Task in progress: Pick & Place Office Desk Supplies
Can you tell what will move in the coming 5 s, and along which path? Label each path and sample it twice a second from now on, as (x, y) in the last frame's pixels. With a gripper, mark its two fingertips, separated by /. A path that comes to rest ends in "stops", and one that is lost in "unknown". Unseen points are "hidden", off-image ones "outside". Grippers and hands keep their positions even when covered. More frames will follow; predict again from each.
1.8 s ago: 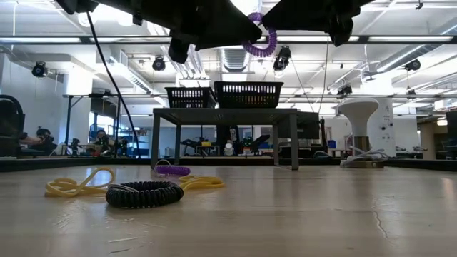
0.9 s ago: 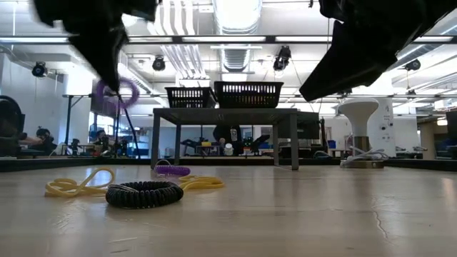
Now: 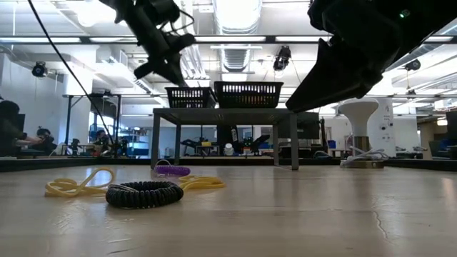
yellow rubber band: (80, 185) (80, 185) (80, 185) (80, 185) (80, 185) (80, 185) (78, 187) (76, 191) hidden hidden (247, 91)
robot's left gripper: (182, 87)/(183, 86) (180, 98)/(187, 94) (204, 59)/(211, 49) (187, 6)/outside (80, 60)/(52, 42) (91, 148)/(65, 152) (81, 187)/(54, 200) (96, 119)/(93, 118) outside (255, 51)/(256, 51) (251, 86)/(252, 86)
robot's right gripper: (289, 109)/(294, 111) (289, 109)/(294, 111) (289, 108)/(293, 111) (278, 105)/(284, 109) (265, 110)/(271, 114) (265, 109)/(270, 112) (264, 108)/(270, 112) (270, 87)/(273, 92) outside outside outside

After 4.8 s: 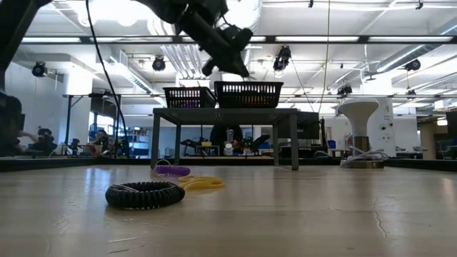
yellow rubber band: (247, 89) (246, 96) (245, 101) (245, 101) (245, 101) hidden hidden hidden (245, 101) stops
black coil keychain: (144, 195) (144, 195) (144, 195) (144, 195) (144, 195) (144, 195) (141, 195) (155, 151) (194, 77) (222, 58) (250, 40)
robot's left gripper: (247, 75)/(247, 75) (252, 95)/(254, 94) (250, 72)/(258, 67) (234, 11)/(236, 1) (163, 66)/(161, 56) (120, 127)/(120, 119) (122, 127)/(123, 118) (123, 125)/(124, 117) (154, 64)/(154, 49) (213, 7)/outside (248, 32)/outside
robot's right gripper: outside outside outside outside (291, 78)/(294, 80) (192, 104)/(194, 114) (138, 190)/(142, 188) (142, 156)/(143, 156) (222, 63)/(223, 63) (264, 51)/(265, 51) (265, 46)/(266, 46)

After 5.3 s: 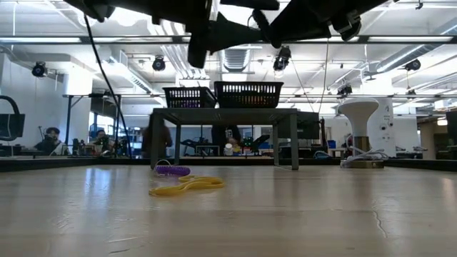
black coil keychain: (266, 29) (250, 51) (233, 74) (193, 60) (191, 87) hidden hidden hidden hidden hidden hidden
robot's left gripper: (265, 35)/(279, 6) (267, 35)/(269, 32) (247, 71)/(248, 69) (199, 60)/(200, 60) (191, 94)/(194, 93) (197, 99)/(202, 96) (203, 60)/(212, 53) (197, 26)/(201, 17) (126, 107)/(126, 92) (127, 111)/(130, 96) (127, 110)/(130, 96)
robot's right gripper: (264, 39)/(265, 39) (264, 42)/(265, 42) (284, 58)/(287, 61) (290, 59)/(293, 63) (290, 61)/(293, 65) (290, 61)/(293, 65) (285, 54)/(289, 60) (288, 63)/(292, 68) (268, 80)/(270, 92) (186, 132)/(184, 134) (169, 191)/(166, 188)

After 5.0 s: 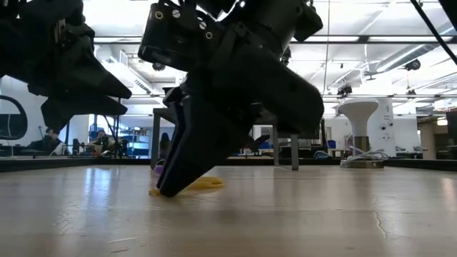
yellow rubber band: (186, 187) (188, 154) hidden hidden hidden hidden (238, 23) (243, 60) (246, 91) (243, 94) (254, 98)
robot's left gripper: (127, 110)/(130, 96) (127, 110)/(131, 95) (129, 107)/(133, 92) (136, 90)/(138, 73) (138, 85)/(140, 67) (139, 82)/(141, 64) (148, 57)/(149, 37) (148, 57)/(149, 38) (148, 58)/(149, 38) stops
robot's right gripper: (169, 191)/(166, 188) (182, 133)/(182, 133) (227, 44)/(227, 44) outside outside outside outside (247, 57)/(247, 57) (240, 76)/(240, 76) (236, 77)/(236, 77) (257, 91)/(259, 91)

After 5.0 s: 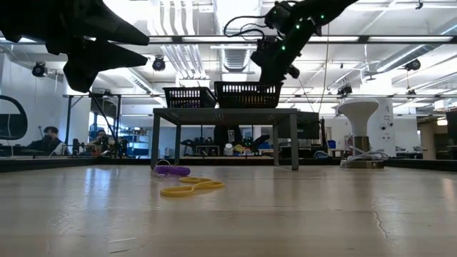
purple coil keychain: (172, 170) (172, 170) (172, 170) (172, 170) (172, 170) (172, 170) (173, 170) (174, 170) (176, 143) (186, 60) (198, 69)
robot's left gripper: (148, 60)/(149, 41) (146, 60)/(147, 42) (144, 53)/(143, 34) (168, 52)/(168, 36) (103, 111)/(100, 107) (109, 160)/(115, 163) (163, 158)/(171, 158) (178, 163)/(184, 167) (178, 174)/(178, 174) (196, 60)/(197, 57) (204, 66)/(206, 65)
robot's right gripper: (257, 91)/(259, 91) (250, 40)/(251, 42) (297, 18)/(295, 21) (312, 92)/(309, 94) (266, 157)/(264, 156) (273, 149)/(271, 149) (272, 148)/(270, 148) (269, 145)/(267, 145) (268, 145)/(266, 145) (266, 145)/(264, 145) (259, 140)/(257, 141)

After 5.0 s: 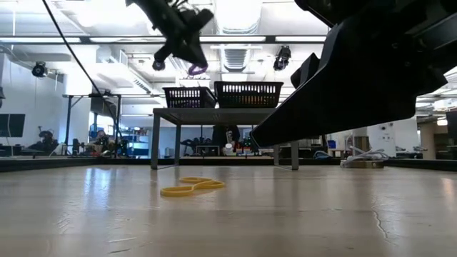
purple coil keychain: (198, 69) (201, 86) (200, 96) (199, 102) stops
yellow rubber band: (192, 187) (192, 187) (192, 187) (192, 187) (192, 187) (192, 187) (192, 187) (192, 187) (240, 146) (276, 68) (228, 26)
robot's left gripper: (204, 66)/(206, 65) (207, 84)/(209, 83) (206, 95)/(212, 93) (205, 52)/(212, 46) outside (72, 8)/outside (74, 69)/(66, 46) (84, 66)/(78, 45) (89, 73)/(85, 53) (105, 87)/(105, 69) (131, 103)/(135, 88)
robot's right gripper: (259, 140)/(257, 141) (259, 141)/(258, 141) (259, 140)/(258, 141) (259, 141)/(258, 141) (259, 141)/(258, 141) (225, 147)/(226, 148) (202, 154)/(203, 156) (209, 191)/(204, 186) (240, 199)/(240, 199) outside outside

